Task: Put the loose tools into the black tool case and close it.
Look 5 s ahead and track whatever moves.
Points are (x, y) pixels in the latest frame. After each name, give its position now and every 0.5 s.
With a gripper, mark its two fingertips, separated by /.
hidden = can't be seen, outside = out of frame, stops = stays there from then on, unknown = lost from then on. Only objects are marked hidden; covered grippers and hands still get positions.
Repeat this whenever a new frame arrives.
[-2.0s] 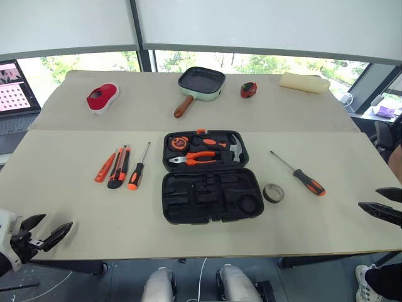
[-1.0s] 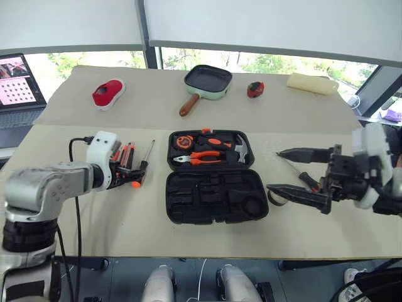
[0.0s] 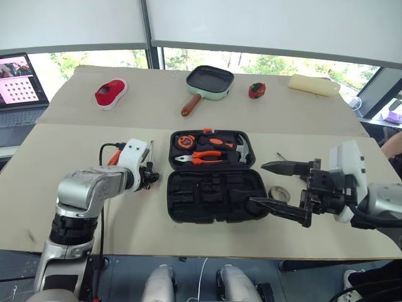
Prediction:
short black and orange screwdriver: (148, 167) (148, 163) (195, 162) (206, 173) (205, 175) (206, 177) (207, 177) stops
orange voltage tester pen: (112, 162) hidden hidden hidden hidden hidden hidden (123, 158) (120, 158) (122, 159) (123, 160)
left gripper: (150, 172)/(160, 176) (145, 167)/(152, 169) (184, 160)/(186, 166) (195, 169)/(193, 174) (197, 174)/(195, 179) (201, 165)/(200, 172) (203, 169)/(201, 175) (205, 173)/(203, 177) (208, 172)/(206, 176) (206, 176)/(204, 179) (207, 177)/(205, 180)
right gripper: (261, 167)/(249, 199) (263, 166)/(251, 198) (272, 172)/(259, 200) (278, 175)/(262, 201) (281, 170)/(263, 196) (276, 170)/(259, 195) (277, 171)/(259, 196) (278, 172)/(260, 197) (279, 174)/(261, 198) (279, 177)/(261, 201) (279, 177)/(261, 200)

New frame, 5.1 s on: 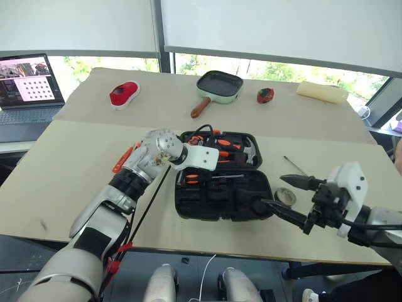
long black and orange screwdriver: (314, 182) (315, 184) (318, 186) (317, 184) (316, 183) (313, 181) (316, 181) (289, 177) (237, 177) (237, 183) (236, 184)
left gripper: (207, 177)/(205, 181) (208, 178)/(206, 182) (213, 177)/(210, 181) (210, 163)/(207, 174) (191, 148)/(186, 177) (192, 168)/(182, 200) (199, 163)/(193, 195) (185, 168)/(181, 200) (178, 174)/(173, 207) (178, 173)/(175, 205) (180, 170)/(177, 203)
right gripper: (280, 177)/(261, 200) (279, 179)/(259, 200) (282, 178)/(262, 198) (308, 189)/(286, 206) (383, 219)/(352, 230) (364, 194)/(337, 204) (327, 187)/(311, 193) (299, 179)/(294, 187) (252, 172)/(254, 184) (247, 173)/(248, 187) (237, 167)/(231, 186)

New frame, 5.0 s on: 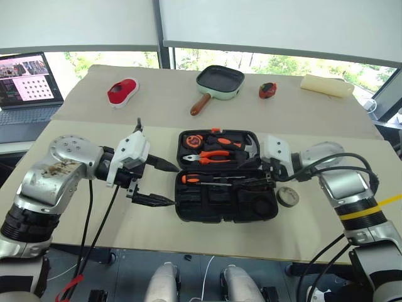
orange voltage tester pen: hidden hidden hidden (115, 162) (120, 159) (118, 159) (120, 158) (121, 157) (121, 157) (114, 157) (152, 155)
orange and black utility knife: hidden hidden hidden (129, 163) (133, 160) (131, 160) (133, 159) (135, 159) (137, 159) stops
left gripper: (180, 170)/(177, 203) (179, 167)/(177, 200) (166, 169)/(168, 198) (100, 178)/(120, 195) (84, 171)/(105, 182) (111, 160)/(121, 166) (125, 155)/(131, 158) (126, 155)/(131, 159) (122, 156)/(129, 160) (112, 154)/(120, 158) (150, 151)/(151, 158)
right gripper: (237, 167)/(231, 186) (232, 181)/(231, 186) (231, 174)/(229, 183) (233, 147)/(227, 174) (234, 150)/(222, 182) (244, 155)/(226, 183) (252, 153)/(232, 181) (250, 148)/(231, 177) (245, 146)/(228, 176) (251, 156)/(232, 184) (265, 174)/(246, 200)

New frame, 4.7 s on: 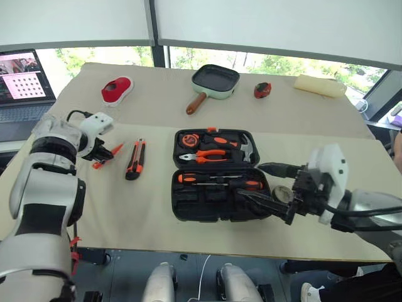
orange voltage tester pen: (108, 156) (182, 154) (203, 184) (204, 189) (202, 191) (203, 191) stops
left gripper: (106, 154)/(114, 157) (179, 149)/(177, 158) (204, 180)/(202, 187) (202, 185)/(200, 192) (199, 188)/(197, 195) (208, 177)/(206, 181) (205, 178)/(204, 182) (200, 184)/(198, 188) (196, 187)/(194, 190) (198, 187)/(196, 191) (206, 189)/(204, 193)
right gripper: (256, 166)/(236, 191) (270, 180)/(252, 206) (268, 179)/(249, 203) (268, 178)/(247, 200) (268, 180)/(247, 201) (270, 180)/(248, 201) (268, 179)/(248, 200) stops

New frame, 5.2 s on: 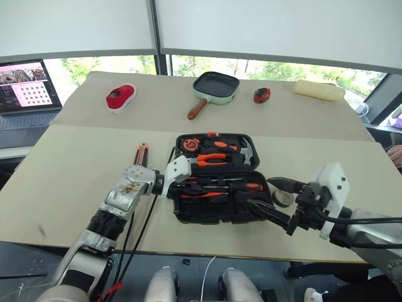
orange and black utility knife: (139, 164) (137, 165) (137, 165) (134, 164) (141, 160) (138, 160) (147, 157) (178, 144) (217, 198) (215, 209) (215, 208)
left gripper: (209, 190)/(207, 194) (204, 191)/(201, 194) (198, 192)/(196, 196) (138, 182)/(148, 194) (104, 166)/(124, 176) (133, 160)/(146, 166) (148, 155)/(156, 161) (175, 142)/(178, 154) (202, 196)/(201, 204) (201, 207)/(203, 217) (204, 199)/(203, 213)
right gripper: (266, 180)/(247, 200) (266, 179)/(246, 200) (264, 180)/(244, 200) (248, 174)/(234, 201) (232, 174)/(223, 204) (226, 178)/(214, 208) (232, 178)/(218, 205) (247, 182)/(231, 209) (249, 195)/(231, 221) (252, 194)/(233, 218) (254, 195)/(235, 219)

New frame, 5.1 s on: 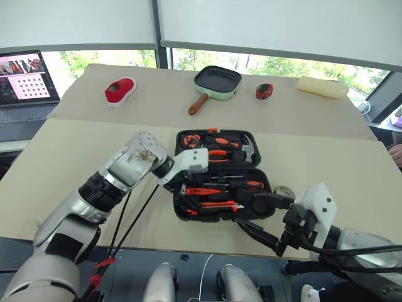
roll of black tape: (285, 196) (285, 196) (284, 196) (282, 196) (283, 196) (286, 197) (290, 193) (283, 184) (273, 193) (264, 202) (261, 205)
left gripper: (204, 197)/(203, 212) (211, 199)/(208, 203) (206, 203)/(203, 208) (197, 187)/(194, 198) (177, 143)/(177, 170) (188, 168)/(183, 201) (190, 170)/(186, 204) (192, 172)/(188, 207) (185, 168)/(185, 199) (178, 164)/(182, 192) (163, 164)/(169, 182)
right gripper: (254, 196)/(236, 219) (255, 196)/(236, 221) (256, 197)/(236, 220) (281, 203)/(260, 224) (343, 216)/(318, 234) (293, 192)/(279, 213) (291, 192)/(280, 205) (278, 188)/(269, 194) (279, 186)/(270, 200) (280, 184)/(271, 205) (291, 175)/(280, 190)

